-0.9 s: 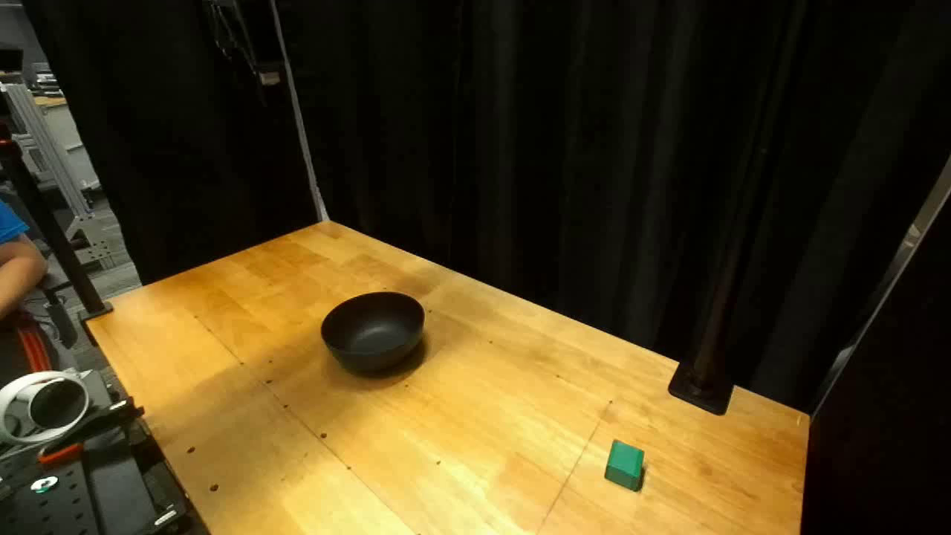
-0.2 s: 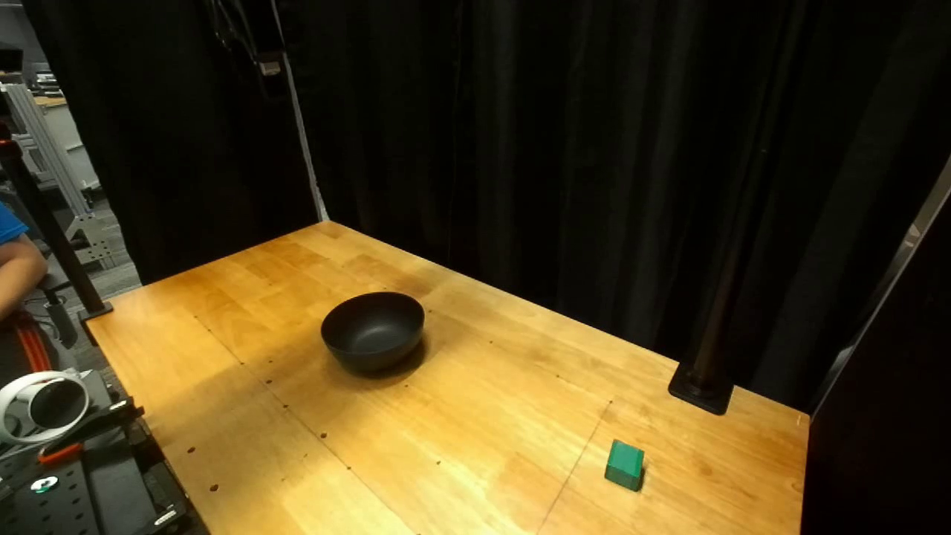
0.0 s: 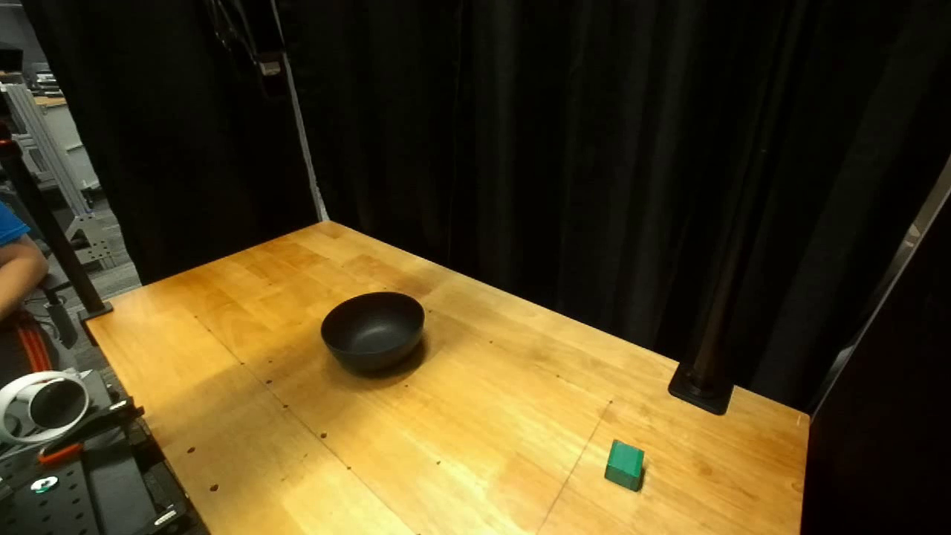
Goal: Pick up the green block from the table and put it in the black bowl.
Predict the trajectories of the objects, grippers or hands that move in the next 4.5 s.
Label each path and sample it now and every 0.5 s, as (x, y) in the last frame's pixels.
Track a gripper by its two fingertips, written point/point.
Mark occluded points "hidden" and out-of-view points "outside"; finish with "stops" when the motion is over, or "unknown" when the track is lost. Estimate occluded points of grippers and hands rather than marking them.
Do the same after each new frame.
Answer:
green block: (624, 465) (624, 465) (624, 465) (624, 465) (624, 465) (624, 465) (624, 463) (621, 437) (551, 276) (437, 220)
gripper: (279, 96)/(254, 83) (332, 134)/(310, 117) (450, 257)/(441, 227) (535, 350)/(538, 312) (598, 435)/(611, 390) (607, 483)/(629, 435) (608, 488)/(622, 457) (607, 456)/(619, 435) (544, 283)/(553, 266) (413, 230)/(424, 217)

